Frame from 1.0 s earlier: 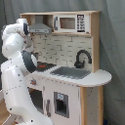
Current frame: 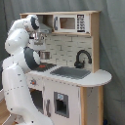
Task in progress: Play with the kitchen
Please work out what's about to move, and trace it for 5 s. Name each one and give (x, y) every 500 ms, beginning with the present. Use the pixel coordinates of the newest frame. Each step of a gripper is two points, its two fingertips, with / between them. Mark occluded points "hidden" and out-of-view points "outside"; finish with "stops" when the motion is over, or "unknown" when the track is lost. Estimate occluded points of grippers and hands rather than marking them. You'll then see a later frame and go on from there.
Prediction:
small silver pot: (45, 55) (49, 56) (52, 57) (54, 58) (56, 60) (57, 62) (59, 64) (61, 65) (63, 64) (68, 63) (70, 66)
white robot gripper: (39, 57)/(44, 54) (43, 58)/(47, 55) (46, 59)/(50, 55) (49, 60)/(53, 57) (51, 63)/(54, 58) (52, 65)/(56, 60) (54, 67)/(57, 62) (55, 67)/(59, 62) (58, 67)/(62, 62) (62, 67)/(66, 61) (64, 70)/(68, 64)

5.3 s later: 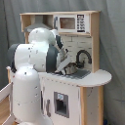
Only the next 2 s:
small silver pot: (71, 69) (70, 71) (69, 72) stops
white robot gripper: (65, 74)/(69, 67) (64, 75)/(68, 69) (62, 74)/(67, 68) (61, 73)/(66, 67) (60, 72)/(65, 65)

